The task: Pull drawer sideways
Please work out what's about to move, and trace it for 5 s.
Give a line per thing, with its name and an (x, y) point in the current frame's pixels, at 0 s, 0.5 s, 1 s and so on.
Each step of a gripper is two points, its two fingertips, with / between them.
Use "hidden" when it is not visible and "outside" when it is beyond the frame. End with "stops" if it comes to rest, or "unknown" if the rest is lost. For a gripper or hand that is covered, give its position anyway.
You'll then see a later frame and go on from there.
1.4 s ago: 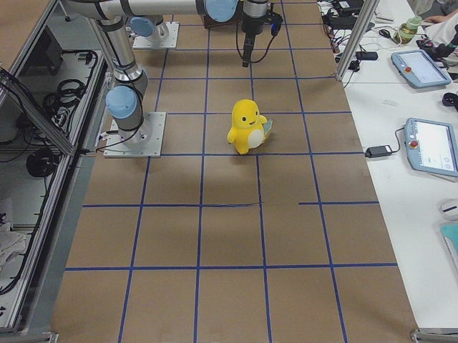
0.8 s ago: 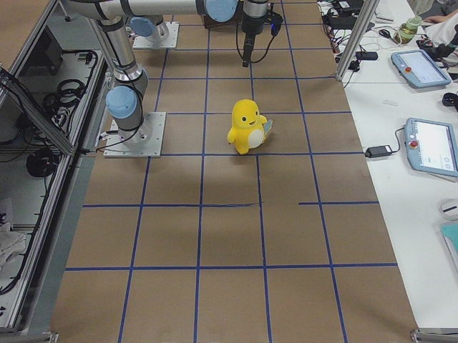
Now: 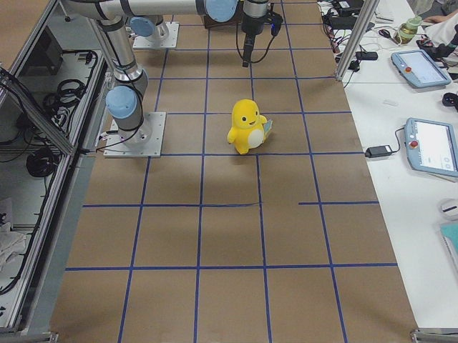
robot's left gripper: outside outside outside/(237, 10) (232, 6)/(234, 20) (230, 3)/(231, 19) outside/(232, 13) outside/(237, 9) outside/(237, 8) outside/(235, 6) outside/(236, 3) outside/(236, 1)

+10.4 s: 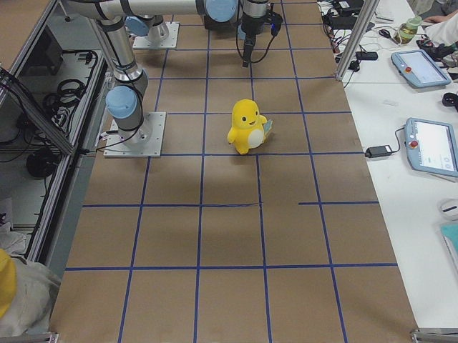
robot's left gripper: (242, 4)/(240, 8) (242, 4)/(241, 8) (242, 4)/(241, 8) (242, 5)/(241, 9) (243, 6)/(241, 10) (243, 7)/(242, 11) (243, 8)/(242, 12) (245, 4)/(242, 12) outside/(242, 14) (243, 4)/(245, 20) outside/(248, 7)

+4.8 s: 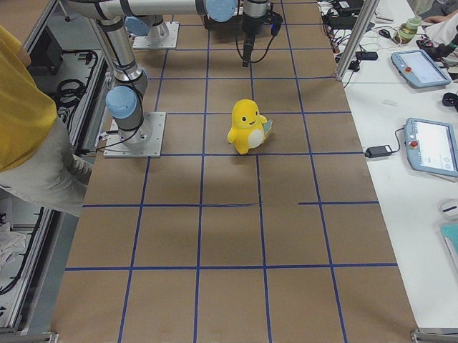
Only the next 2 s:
robot's left gripper: (245, 0)/(247, 13) outside outside stops

